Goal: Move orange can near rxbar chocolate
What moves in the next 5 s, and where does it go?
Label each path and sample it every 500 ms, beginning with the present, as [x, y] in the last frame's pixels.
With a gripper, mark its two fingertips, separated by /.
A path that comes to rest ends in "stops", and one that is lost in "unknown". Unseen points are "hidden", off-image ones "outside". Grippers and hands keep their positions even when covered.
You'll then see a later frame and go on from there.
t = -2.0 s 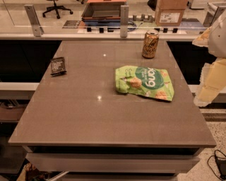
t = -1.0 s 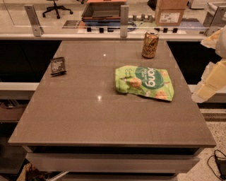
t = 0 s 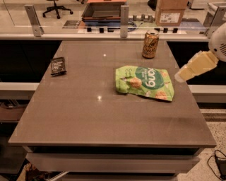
robot gripper: [178, 79]/[184, 69] [171, 71]/[177, 63] [168, 62]/[173, 55] [164, 54]/[169, 49] [160, 52]/[164, 47] [155, 50]/[160, 45] [149, 50]/[154, 44] [145, 48]/[150, 42] [142, 45]/[147, 40] [139, 45]/[144, 39] [139, 43]/[143, 38]

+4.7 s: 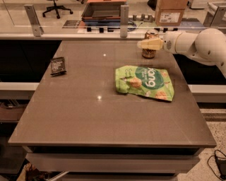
orange can: [150, 44] [149, 44] [147, 45] [146, 45] [143, 43] [140, 40] [136, 37] [128, 36] [118, 37] [109, 38] [101, 39]
robot gripper: [138, 45]/[143, 39] [139, 42]/[143, 38] [140, 41]/[143, 38] [139, 41]/[142, 38] [136, 39]/[139, 36] [132, 37]/[135, 33] [129, 34]/[132, 30] [120, 33]/[123, 29] [109, 34]/[113, 30] [100, 35]/[104, 31] [93, 37]/[96, 31]

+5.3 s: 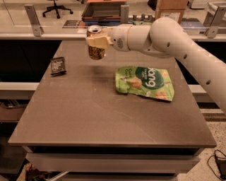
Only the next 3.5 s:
orange can: [96, 42] [91, 47] [86, 51] [84, 55] [83, 57] [80, 57] [78, 57] [78, 57]
robot gripper: [87, 41]/[91, 35] [82, 45]/[86, 39] [77, 48]/[81, 42] [75, 52]/[79, 46] [73, 55]/[77, 49] [71, 55]/[75, 49] [69, 55]/[73, 49] [68, 55]/[73, 48]

